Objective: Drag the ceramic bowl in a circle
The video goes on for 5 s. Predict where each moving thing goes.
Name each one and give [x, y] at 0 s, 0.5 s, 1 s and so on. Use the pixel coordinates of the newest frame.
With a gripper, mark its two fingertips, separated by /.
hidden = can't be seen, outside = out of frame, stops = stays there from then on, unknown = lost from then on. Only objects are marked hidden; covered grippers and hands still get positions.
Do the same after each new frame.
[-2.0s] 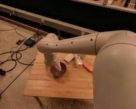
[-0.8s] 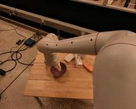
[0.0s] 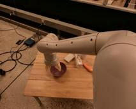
purple ceramic bowl: [58, 69] [58, 69] [58, 69] [58, 69] [58, 69] [58, 69] [58, 69] [58, 69] [56, 70] [55, 75] [56, 79]
robot's right gripper: [48, 72]/[61, 70] [48, 72]/[61, 70] [48, 71]/[61, 70] [52, 67]/[65, 66] [55, 67]/[67, 67] [57, 69]/[68, 70] [59, 71]/[70, 72] [59, 72]/[69, 73] [63, 74]/[66, 74] [63, 77]/[64, 77] [64, 81]/[65, 81]

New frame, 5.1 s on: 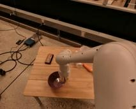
purple ceramic bowl: [57, 80] [63, 82] [64, 77] [64, 73] [59, 69] [52, 74] [53, 79] [57, 83] [63, 83] [69, 78] [65, 75]
robot's right gripper: [65, 82]/[66, 82] [71, 85]/[72, 85] [76, 80]/[77, 80] [74, 74]/[74, 74] [65, 70]/[66, 71] [59, 74]/[60, 74] [58, 81]/[59, 80] [64, 85]/[65, 85] [72, 87]/[73, 87] [78, 81]/[79, 81] [73, 73]/[73, 73]

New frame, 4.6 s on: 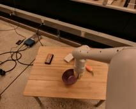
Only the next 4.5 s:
purple ceramic bowl: [70, 77] [64, 75] [58, 73] [55, 73] [54, 74] [55, 75] [57, 75] stops
robot's right gripper: [78, 78]/[79, 78] [71, 72]/[72, 72] [64, 71]/[65, 71] [63, 74]/[64, 74] [61, 75]/[64, 76] [57, 75]/[69, 76] [56, 75]/[70, 76] [55, 75]/[69, 75] [54, 70]/[68, 68] [53, 67]/[67, 65]

